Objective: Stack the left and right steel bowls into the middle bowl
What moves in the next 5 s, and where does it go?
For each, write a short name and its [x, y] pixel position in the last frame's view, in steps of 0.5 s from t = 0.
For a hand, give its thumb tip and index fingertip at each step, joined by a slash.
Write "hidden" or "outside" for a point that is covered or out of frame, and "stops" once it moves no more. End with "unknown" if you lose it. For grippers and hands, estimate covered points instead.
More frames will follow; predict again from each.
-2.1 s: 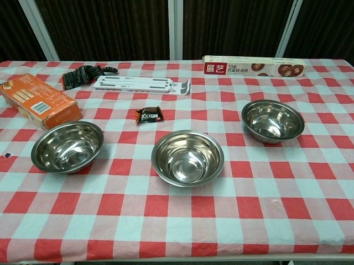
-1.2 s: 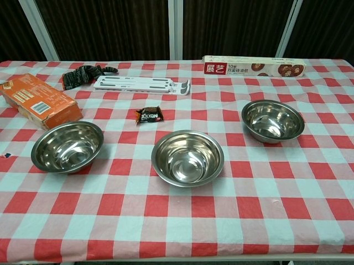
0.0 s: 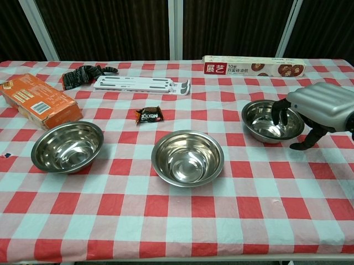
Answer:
steel bowl: [273, 121] [272, 121] [271, 117] [268, 111] [235, 102] [196, 123] [203, 124] [194, 146] [190, 154] stops
right robot hand: [291, 146]/[276, 124] [277, 146]/[266, 127] [271, 140]/[273, 133] [267, 138]/[272, 133] [237, 133]/[243, 126] [203, 158]/[209, 150] [213, 158]/[219, 150] [220, 167]/[183, 122] [253, 111]/[208, 39] outside outside

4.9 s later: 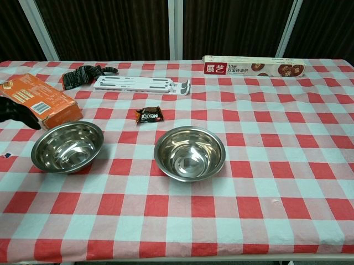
steel bowl: [67, 147] [67, 147] [67, 147] [67, 147] [70, 147] [80, 148] [82, 141] [102, 129] [152, 121] [188, 127] [191, 145]
left robot hand: [0, 174]/[39, 128] [28, 184]/[70, 141] [33, 188]/[68, 155] [43, 182]/[69, 160] [54, 176]/[71, 163] [60, 170]/[65, 164] [64, 165]/[63, 162] [85, 156]/[83, 151] [130, 151]/[131, 145] [166, 154]/[167, 149] [145, 142]/[172, 123]

